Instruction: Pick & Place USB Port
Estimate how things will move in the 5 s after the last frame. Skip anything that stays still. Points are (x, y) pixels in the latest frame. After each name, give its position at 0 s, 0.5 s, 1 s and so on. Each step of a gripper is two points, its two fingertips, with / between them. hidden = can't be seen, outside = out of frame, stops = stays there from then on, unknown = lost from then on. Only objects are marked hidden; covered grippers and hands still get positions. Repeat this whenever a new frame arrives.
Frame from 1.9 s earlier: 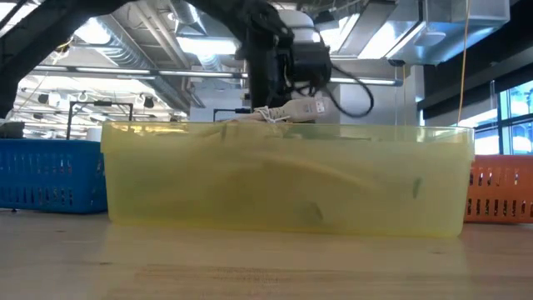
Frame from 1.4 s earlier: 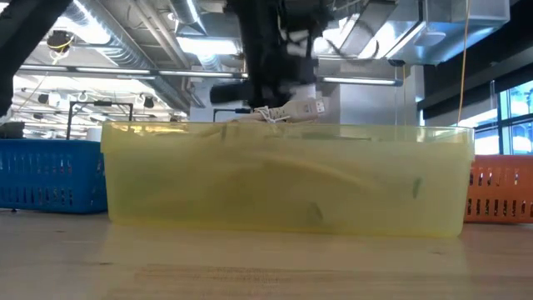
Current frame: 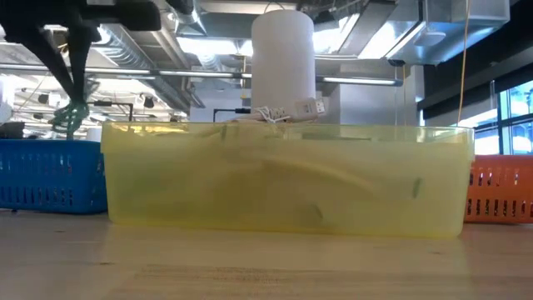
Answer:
green cable bundle: (72, 115) (99, 137) (99, 168) (96, 180) stops
robot's left gripper: (77, 97)/(77, 97) (113, 113)/(112, 113) (99, 157)/(98, 157) (106, 155)/(97, 156) (124, 95)/(97, 99) (175, 54)/(167, 49) (207, 126)/(203, 123) (203, 196)/(200, 194) (202, 201)/(202, 201) (203, 171)/(203, 171) (228, 97)/(227, 97)

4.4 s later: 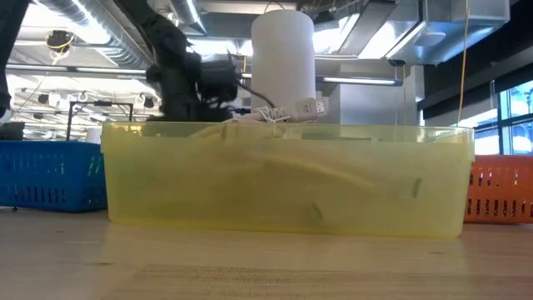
light blue coiled cable: hidden (232, 108) (274, 59) (315, 69) (329, 113) (302, 127) (285, 126) stops
translucent yellow bin: (286, 178) (286, 178) (286, 178) (286, 178) (286, 178) (281, 178) (263, 178) stops
robot's left gripper: (197, 189)/(196, 189) (222, 110)/(222, 110) (249, 55)/(248, 54) (274, 71)/(272, 70) (282, 140)/(280, 140) (280, 150)/(264, 144) (321, 84)/(291, 74) outside outside outside (128, 56)/(122, 42)
robot's right gripper: outside outside outside outside outside outside outside outside outside outside (451, 54)/(451, 54)

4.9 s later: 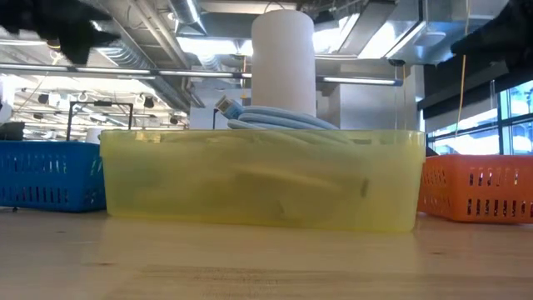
robot's left gripper: (121, 34)/(111, 17) (135, 75)/(130, 62) (136, 81)/(131, 69) stops
robot's right gripper: (451, 46)/(451, 46) (459, 54)/(459, 54) (461, 51)/(461, 51) (438, 85)/(438, 85) (396, 114)/(396, 114) (394, 80)/(394, 80) (410, 82)/(409, 83) stops

